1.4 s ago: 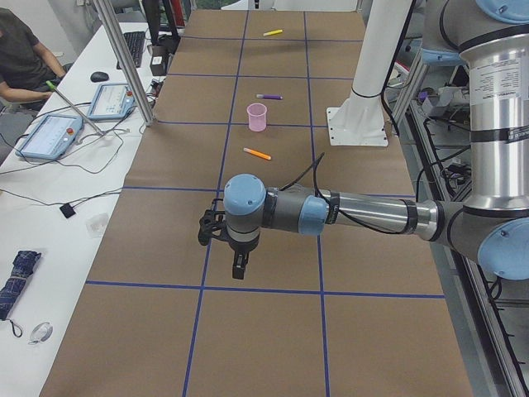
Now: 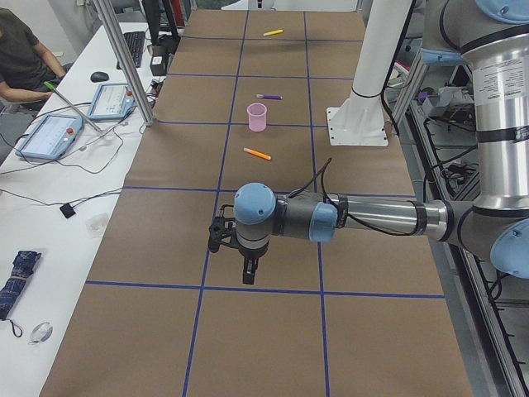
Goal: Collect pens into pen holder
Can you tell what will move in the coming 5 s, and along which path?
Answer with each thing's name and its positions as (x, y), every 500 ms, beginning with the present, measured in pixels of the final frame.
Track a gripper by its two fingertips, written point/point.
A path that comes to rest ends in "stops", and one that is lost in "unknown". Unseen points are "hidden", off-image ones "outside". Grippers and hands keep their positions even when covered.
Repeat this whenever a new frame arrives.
yellow pen: (273, 32) (273, 32) (273, 32) (273, 32) (273, 32) (273, 32) (273, 32) (273, 32) (271, 33) (270, 34) (262, 31)
robot's left gripper: (250, 278)/(255, 248) (248, 274)/(254, 244) (247, 273)/(253, 244) (247, 273)/(253, 243) (247, 272)/(253, 243) (247, 273)/(253, 244) (246, 273)/(253, 244) (246, 273)/(253, 244) (246, 272)/(252, 243) (245, 271)/(252, 242) (245, 267)/(252, 238)
robot's right gripper: (260, 8)/(261, 2) (262, 10)/(262, 4) (270, 16)/(267, 9) (266, 23)/(264, 17) (269, 29)/(266, 23) (270, 31)/(269, 26) (271, 33)/(269, 28) (273, 35)/(271, 30) (273, 36)/(272, 33) (273, 35)/(272, 34) (262, 33)/(262, 32)

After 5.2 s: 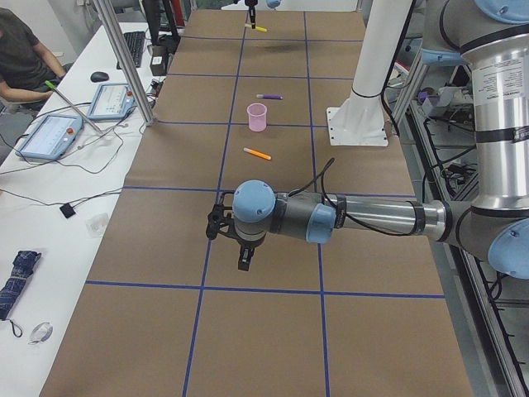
yellow pen: (256, 28) (252, 45) (248, 61) (244, 78) (247, 87) (251, 96) (254, 105) (257, 114) stops
robot's left gripper: (245, 263)/(252, 234) (243, 260)/(251, 231) (235, 252)/(244, 224) (229, 240)/(238, 213) (228, 238)/(237, 211) (227, 236)/(235, 209) (223, 230)/(232, 204) (219, 206)/(227, 182) (224, 190)/(235, 171) (246, 189)/(256, 174) (246, 196)/(257, 184)
robot's right gripper: (255, 29)/(255, 28) (241, 33)/(241, 32) (235, 56)/(236, 55) (242, 77)/(243, 77) (245, 89)/(246, 89) (249, 95)/(251, 95) (250, 97)/(254, 95) (246, 84)/(253, 82) (239, 62)/(244, 58) (243, 47)/(246, 42) (247, 44)/(249, 39)

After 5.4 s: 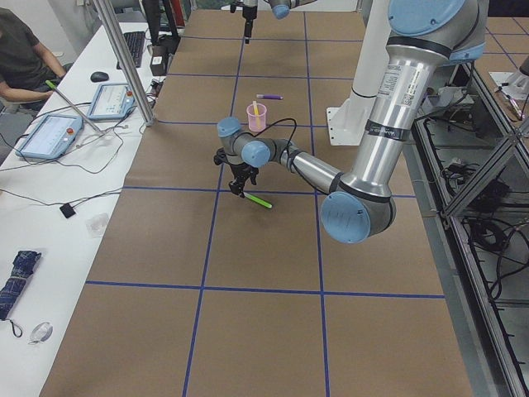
green pen: (257, 200) (257, 200) (257, 200) (256, 195) (255, 191) (250, 168) (241, 117) (245, 104) (250, 98) (252, 106) (255, 115)
robot's left gripper: (243, 198)/(254, 186) (245, 201)/(256, 189) (247, 202)/(257, 192) (248, 203)/(257, 194) (252, 201)/(254, 198) (246, 176)/(248, 173) (235, 112)/(238, 110) (242, 90)/(245, 89) (245, 92)/(247, 91) (244, 97)/(250, 94) (239, 115)/(252, 108)

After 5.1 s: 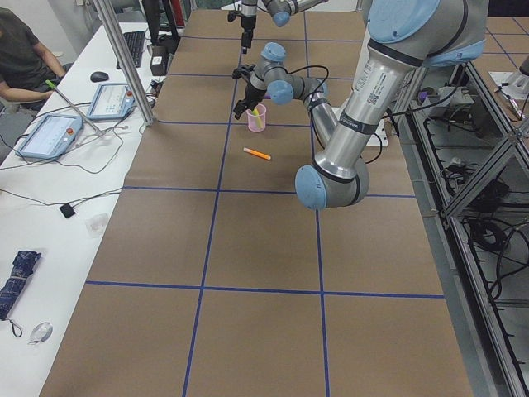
robot's left gripper: (237, 119)/(250, 111) (236, 145)/(246, 130) (241, 155)/(249, 138) (242, 156)/(249, 138) (242, 154)/(249, 137) (242, 154)/(250, 136) (242, 154)/(250, 136) (242, 150)/(250, 133) (240, 141)/(248, 124) (238, 142)/(246, 125) (236, 145)/(245, 128)
robot's right gripper: (246, 55)/(249, 50) (259, 79)/(262, 72) (264, 94)/(267, 86) (264, 98)/(267, 90) (265, 99)/(267, 93) (267, 100)/(268, 95) (268, 99)/(269, 96) (262, 92)/(262, 90) (251, 81)/(252, 80) (250, 82)/(251, 81) (252, 93)/(253, 92)

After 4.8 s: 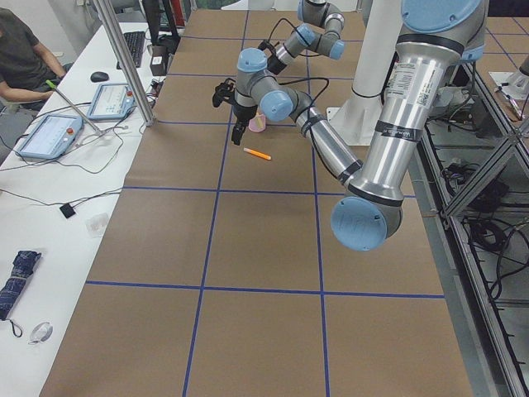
orange pen: (257, 154) (257, 154) (257, 154) (257, 154) (257, 154) (257, 154) (257, 154) (256, 151) (253, 142) (251, 134) (250, 109)
robot's left gripper: (237, 144)/(245, 127) (236, 146)/(244, 129) (230, 145)/(237, 128) (248, 151)/(257, 137) (252, 154)/(261, 142) (252, 154)/(261, 143) (253, 156)/(261, 146) (254, 157)/(260, 149) (256, 156)/(258, 153) (250, 139)/(252, 136) (242, 98)/(244, 96)
robot's right gripper: (251, 90)/(252, 89) (255, 96)/(256, 94) (253, 89)/(258, 84) (248, 71)/(252, 64) (240, 49)/(243, 42) (238, 40)/(242, 35) (238, 39)/(242, 34) (237, 39)/(241, 34) stops

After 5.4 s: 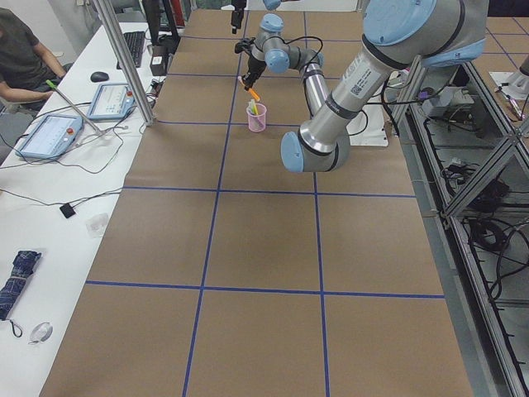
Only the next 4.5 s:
orange pen: (249, 88) (252, 91) (254, 107) (255, 117) stops
robot's left gripper: (247, 90)/(249, 89) (250, 94)/(253, 92) (250, 94)/(253, 92) (245, 95)/(256, 88) (230, 111)/(239, 104) (219, 148)/(226, 136) (217, 195)/(225, 174) (218, 247)/(228, 220) (220, 264)/(227, 234) (219, 276)/(225, 245)
robot's right gripper: (235, 35)/(239, 30) (235, 35)/(239, 30) (234, 35)/(239, 30) (234, 35)/(239, 30) (232, 36)/(237, 31) (231, 35)/(236, 29) (237, 20)/(240, 14) (251, 11)/(252, 5) (259, 7)/(259, 0) (262, 7)/(262, 0)

